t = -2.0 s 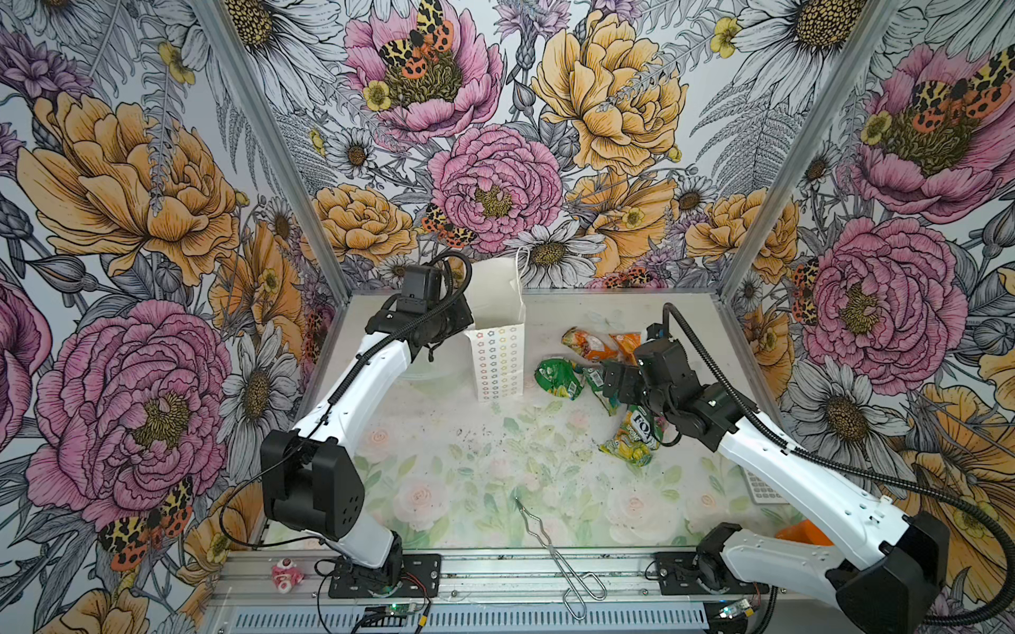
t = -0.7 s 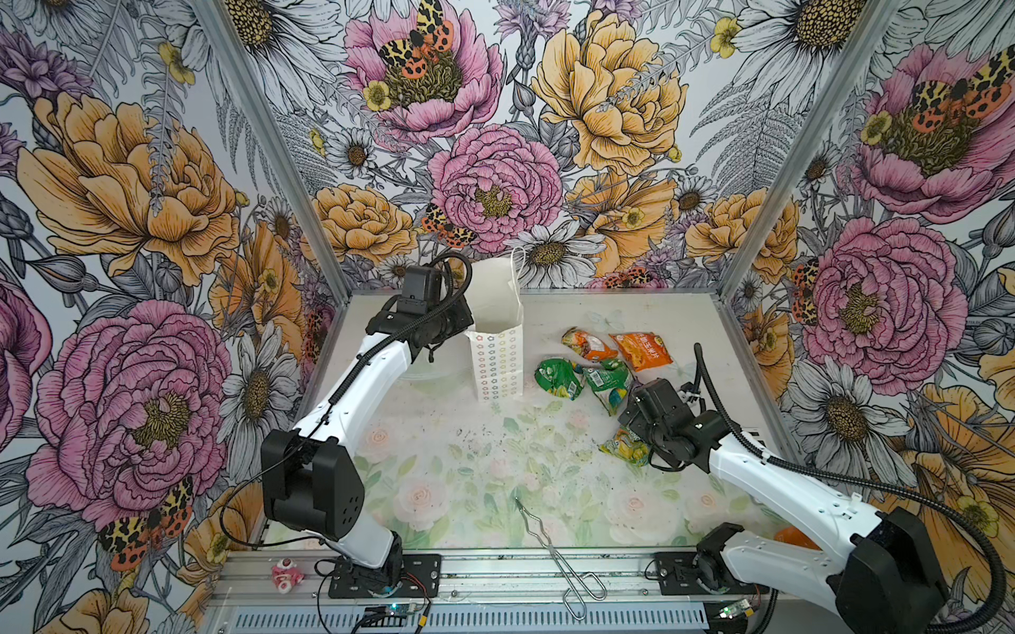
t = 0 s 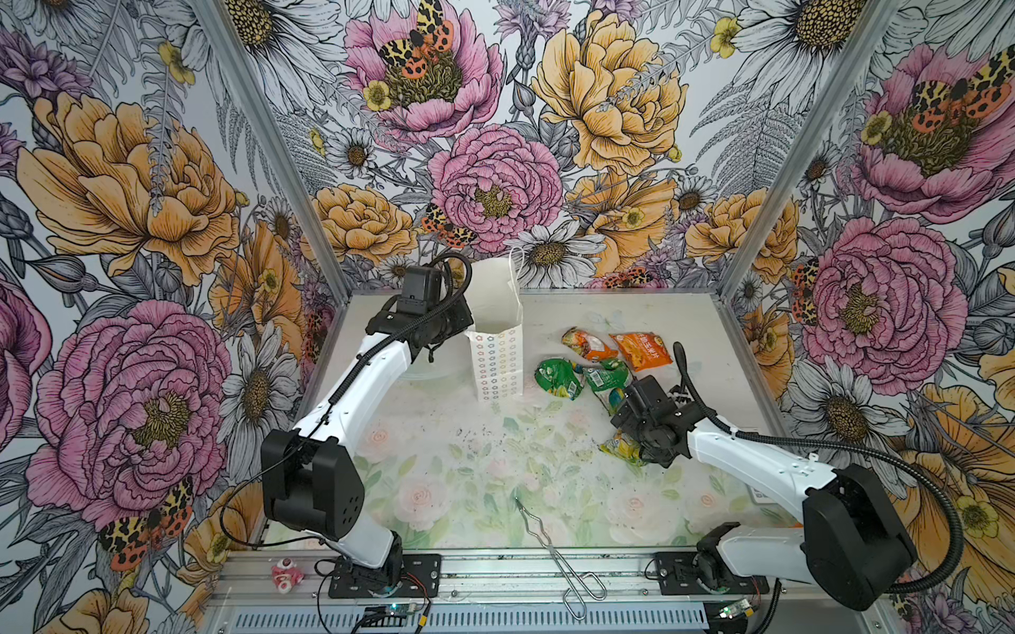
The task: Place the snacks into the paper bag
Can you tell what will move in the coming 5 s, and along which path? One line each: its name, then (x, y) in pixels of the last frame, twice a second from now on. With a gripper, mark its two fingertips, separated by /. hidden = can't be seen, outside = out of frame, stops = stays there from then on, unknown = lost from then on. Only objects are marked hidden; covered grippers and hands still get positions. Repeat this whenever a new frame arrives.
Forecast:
yellow-green candy packet: (633, 436) (631, 437) (628, 436) (626, 431) (622, 418) (614, 391) (603, 358) (576, 314) (541, 291) (507, 269) (494, 267)
robot's right gripper: (621, 420)/(655, 448) (614, 423)/(647, 451) (616, 425)/(642, 445) (618, 424)/(638, 438) (613, 410)/(632, 420) (607, 384)/(626, 392) (596, 343)/(614, 347) (564, 300)/(583, 301) (525, 272)/(543, 269) (493, 255)/(511, 253) (477, 256)/(494, 254)

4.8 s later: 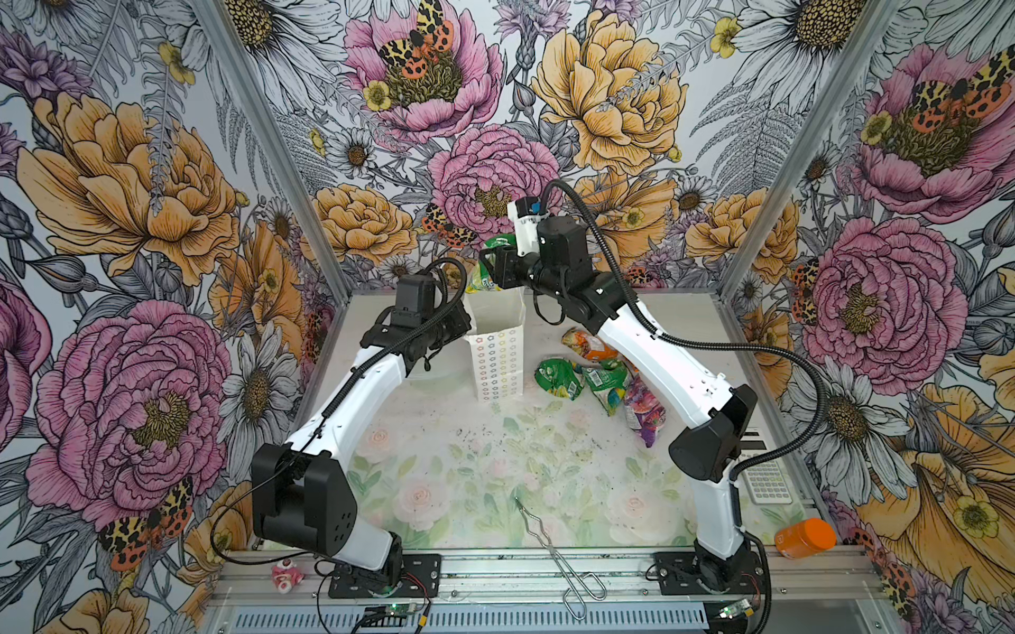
yellow-green candy packet: (495, 263) (492, 272) (491, 281) (493, 292) (495, 301) (493, 301) (490, 306) (487, 312) hidden hidden hidden
robot's right gripper: (480, 254)/(497, 252) (477, 256)/(494, 254) (479, 274)/(496, 272) (483, 289)/(500, 286) (485, 292)/(505, 289) (483, 293)/(506, 289) (479, 296)/(505, 290) (475, 301)/(509, 292) (475, 295)/(512, 285) (484, 299)/(525, 285) (514, 314)/(556, 298)

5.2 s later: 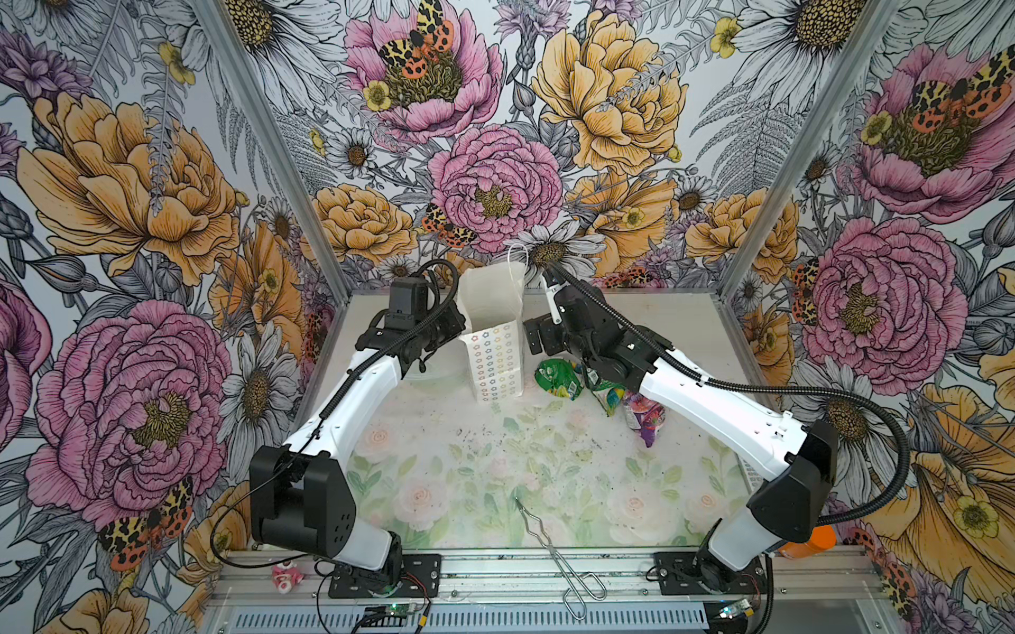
robot's right gripper: (527, 323)/(570, 307) (546, 341)/(589, 327) (554, 341)/(597, 331) (553, 347)/(594, 337) (550, 361)/(589, 350) (546, 369)/(584, 357) (543, 375)/(579, 363) (543, 377)/(578, 363) (544, 378)/(577, 362) (541, 383)/(572, 368) (541, 392)/(572, 379)

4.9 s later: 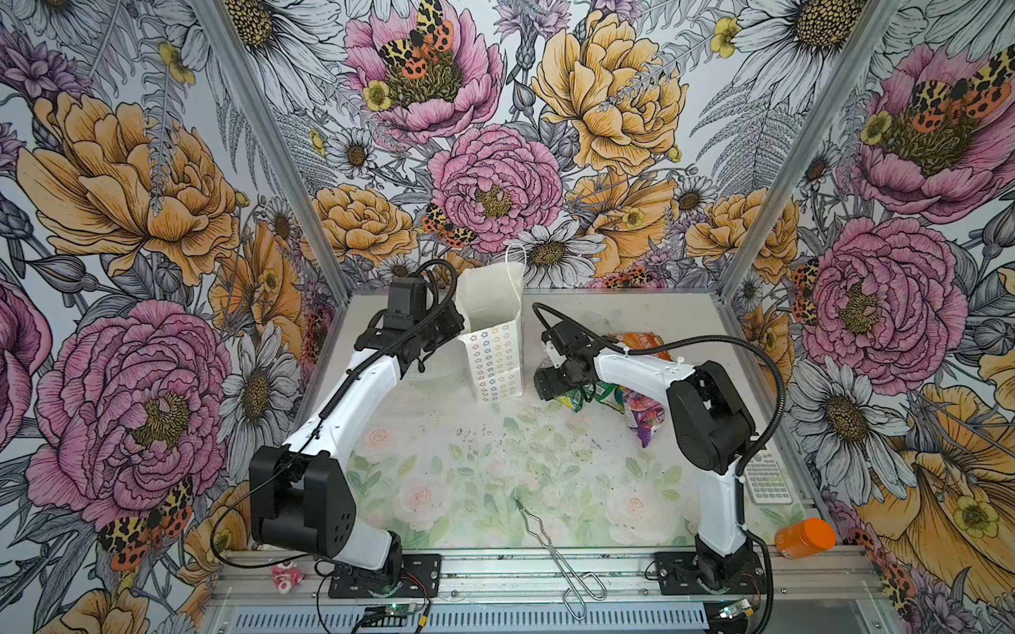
green chip bag: (558, 384) (557, 384) (557, 384) (557, 385) (556, 384) (556, 361) (558, 312) (553, 252) (477, 247) (474, 257) (475, 261)
robot's right gripper: (541, 391)/(572, 378) (542, 394)/(571, 380) (551, 392)/(567, 385) (554, 392)/(563, 388) (556, 392)/(563, 389) (560, 376)/(566, 374) (562, 323)/(568, 321) (553, 263)/(559, 262) (481, 256)/(487, 255) (478, 264)/(485, 263) (480, 267)/(486, 267)

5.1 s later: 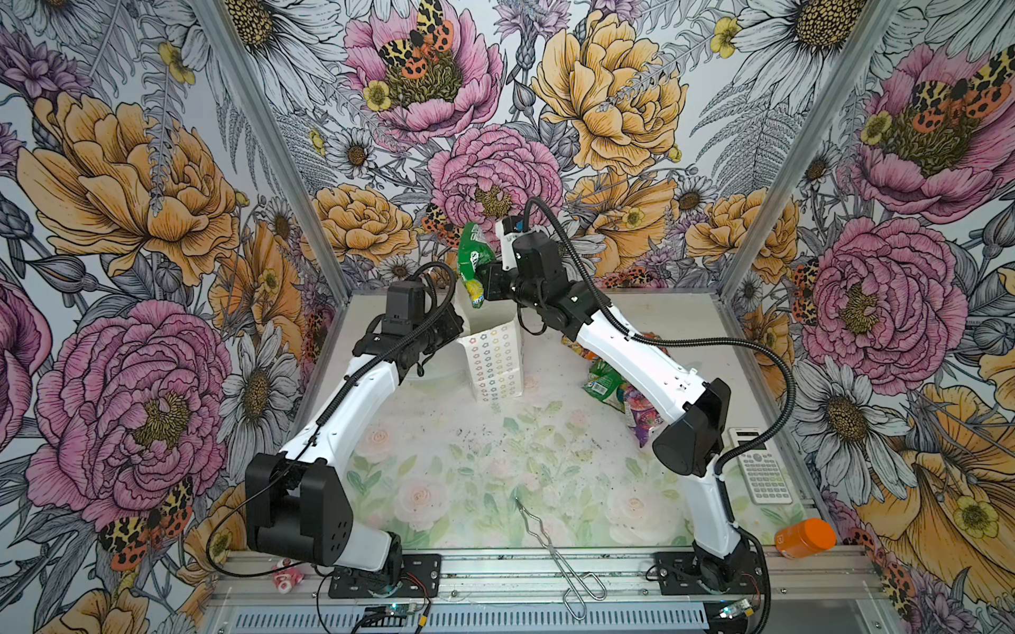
green chip bag: (476, 262) (477, 268) (489, 313) (493, 333) stops
robot's right gripper: (479, 269)/(485, 269) (480, 275)/(486, 275) (484, 278)/(495, 279) (481, 278)/(496, 278) (479, 284)/(496, 282) (498, 295)/(519, 289) (530, 325)/(559, 318) (576, 339)/(617, 341) (603, 354)/(644, 363) (627, 377)/(669, 393) (630, 392)/(672, 407)

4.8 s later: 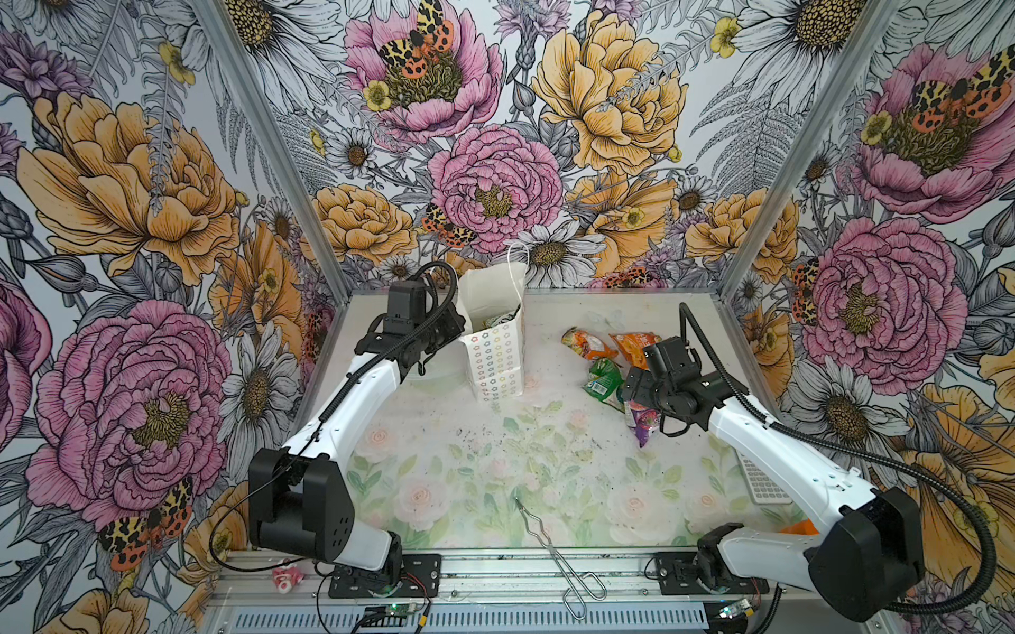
robot's right gripper: (630, 385)/(672, 401) (630, 397)/(672, 412) (623, 401)/(664, 412) (624, 406)/(664, 416) (625, 406)/(663, 416) (631, 408)/(656, 415) (632, 408)/(649, 413) (635, 407)/(646, 410) (634, 404)/(645, 407) (635, 399)/(646, 403) (638, 390)/(649, 394)

